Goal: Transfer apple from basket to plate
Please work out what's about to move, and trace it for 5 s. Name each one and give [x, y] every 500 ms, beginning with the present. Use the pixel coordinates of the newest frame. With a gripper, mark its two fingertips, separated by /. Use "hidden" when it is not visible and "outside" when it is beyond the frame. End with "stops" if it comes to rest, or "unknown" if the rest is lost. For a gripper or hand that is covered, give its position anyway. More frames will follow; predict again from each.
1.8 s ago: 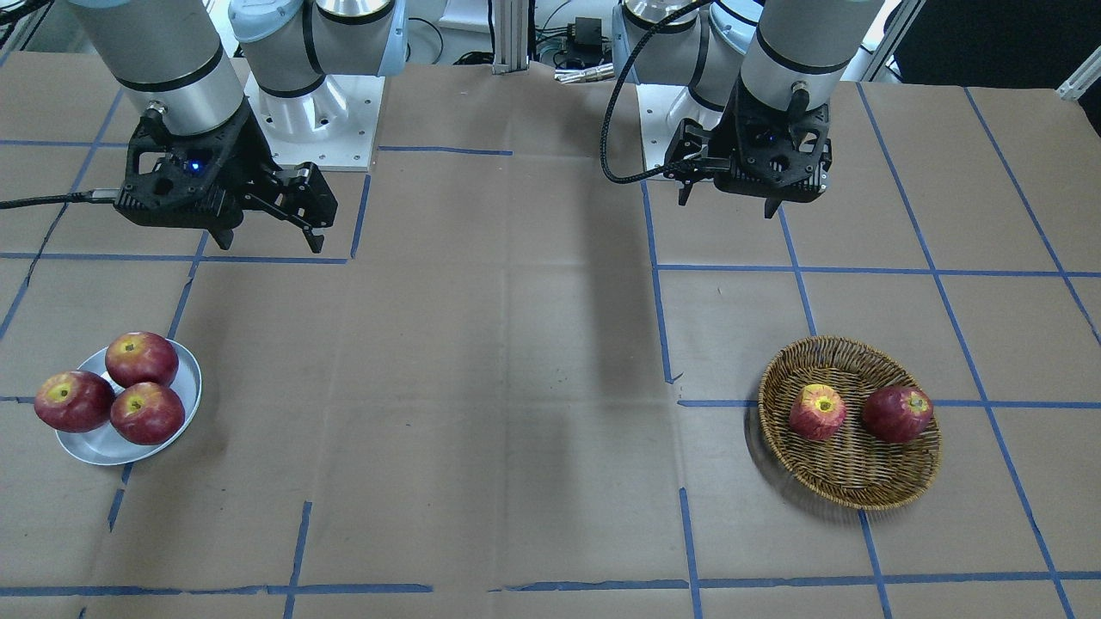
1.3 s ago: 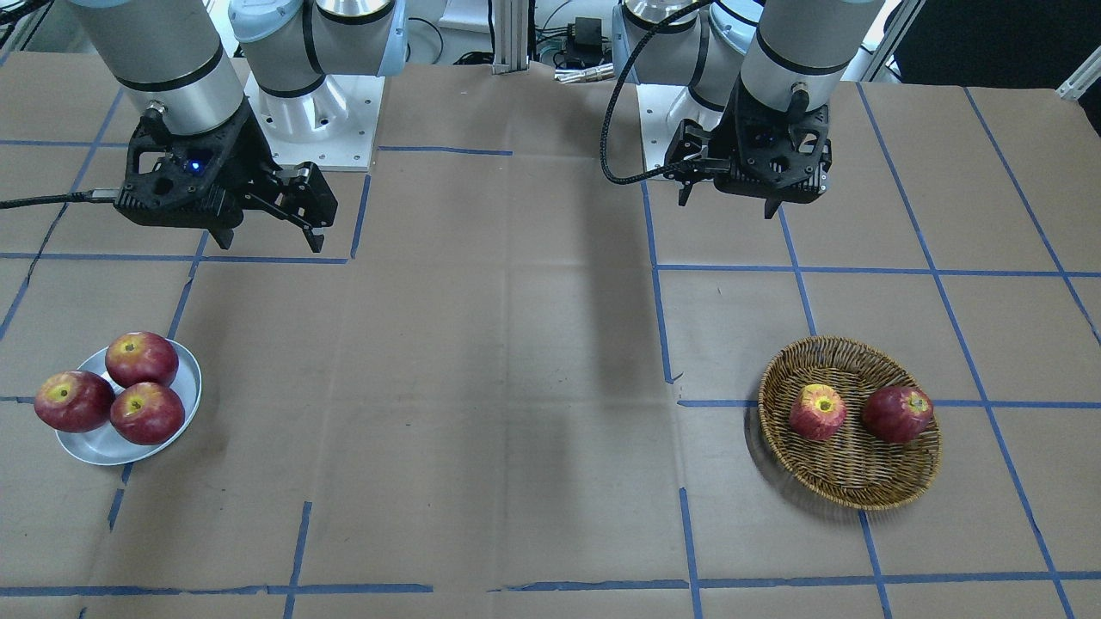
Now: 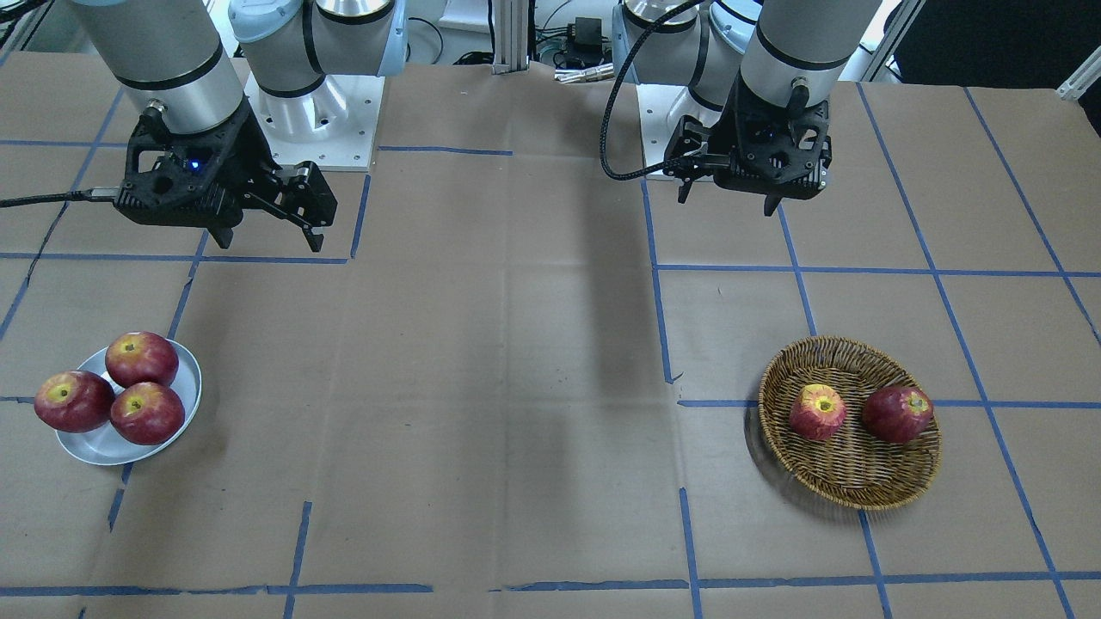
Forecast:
red-yellow apple: [817, 411] [817, 411] [817, 411] [817, 411] [817, 411] [817, 411] [815, 412] [779, 410] [667, 400] [555, 391] [524, 393]
robot's left gripper: [761, 213]/[684, 202] [762, 210]/[684, 199] [764, 235]/[687, 224] [799, 345]/[725, 328] [858, 414]/[789, 391] [862, 430]/[801, 408] [846, 423]/[790, 403] [830, 419]/[794, 407] [730, 388]/[693, 382] [576, 386]/[541, 383] [527, 405]/[493, 402]

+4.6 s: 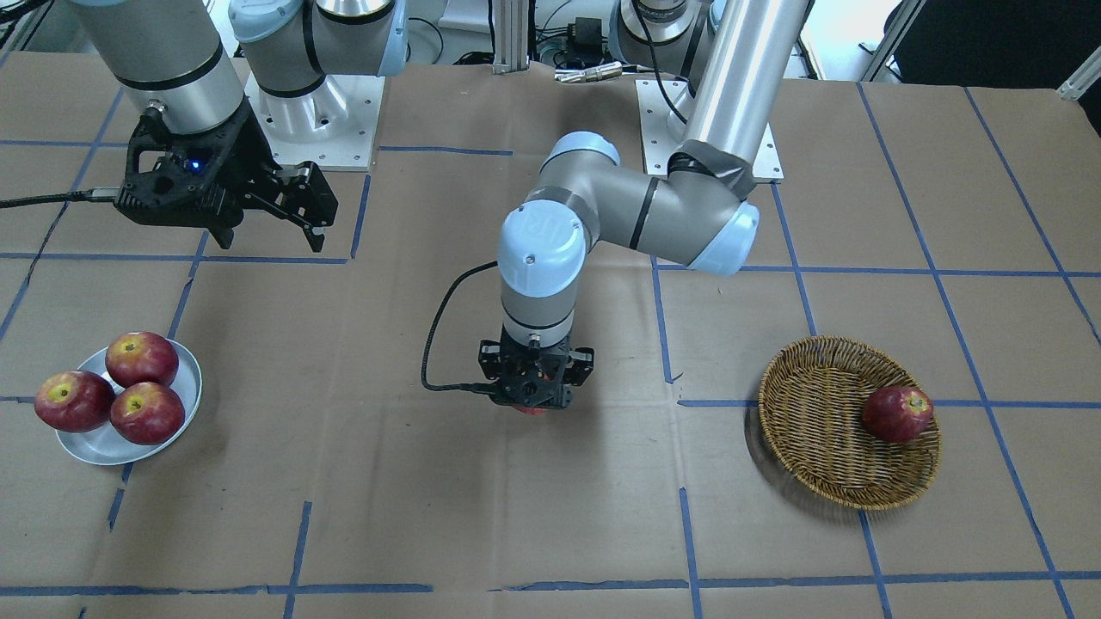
red-yellow apple: [533, 389] [522, 394] [510, 400] [501, 404] [501, 404] [501, 404] [501, 404] [501, 404] [501, 404] [501, 404] hidden
robot's left gripper: [557, 392]/[522, 389] [526, 405]/[492, 402] [528, 405]/[488, 401] [535, 392]/[471, 386] [563, 296]/[487, 290] [672, 202]/[588, 194] [728, 165]/[642, 160] [759, 176]/[673, 170] stops
robot's right gripper: [317, 245]/[235, 242] [317, 245]/[234, 241] [317, 245]/[234, 241] [317, 245]/[234, 242] [316, 246]/[233, 242] [327, 253]/[244, 247] [419, 298]/[333, 291] [507, 359]/[429, 351] [533, 398]/[464, 392] [531, 410]/[467, 405] [527, 414]/[467, 409]

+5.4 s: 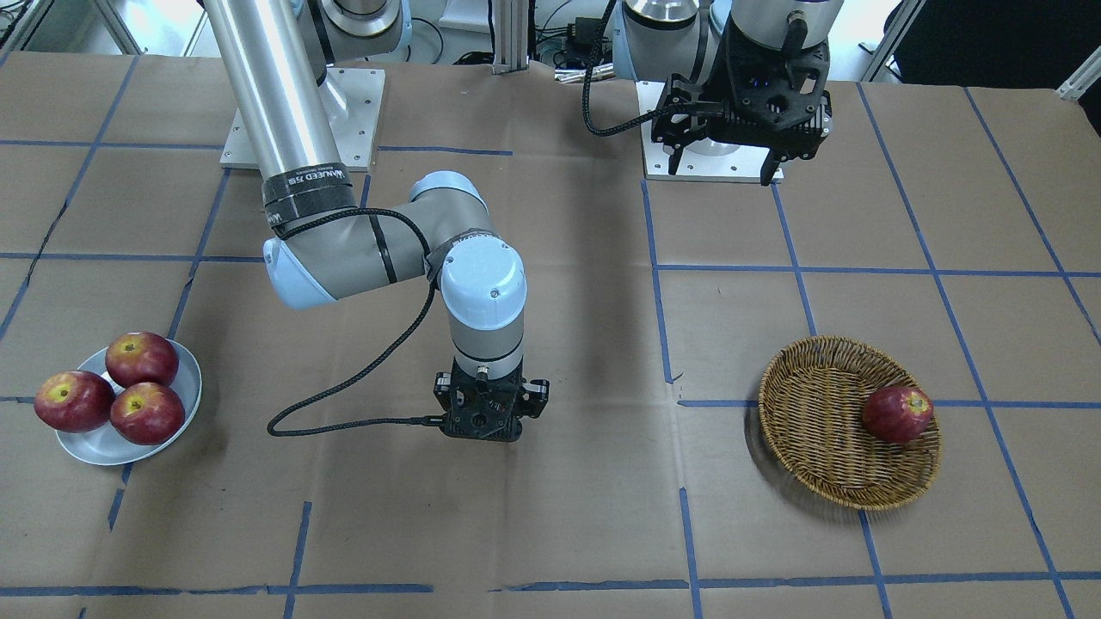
red-yellow apple: hidden hidden hidden [184, 377] [61, 360] [71, 367] [80, 374] [88, 377] stops
robot's right gripper: [512, 417]/[475, 414] [494, 418]/[460, 415] [354, 397]/[313, 396] [150, 380]/[104, 385] [104, 368]/[62, 375] [115, 380]/[75, 386] [119, 384]/[79, 391] [125, 387]/[71, 395] [103, 386]/[20, 397] [99, 351]/[7, 360] [220, 270]/[132, 270]

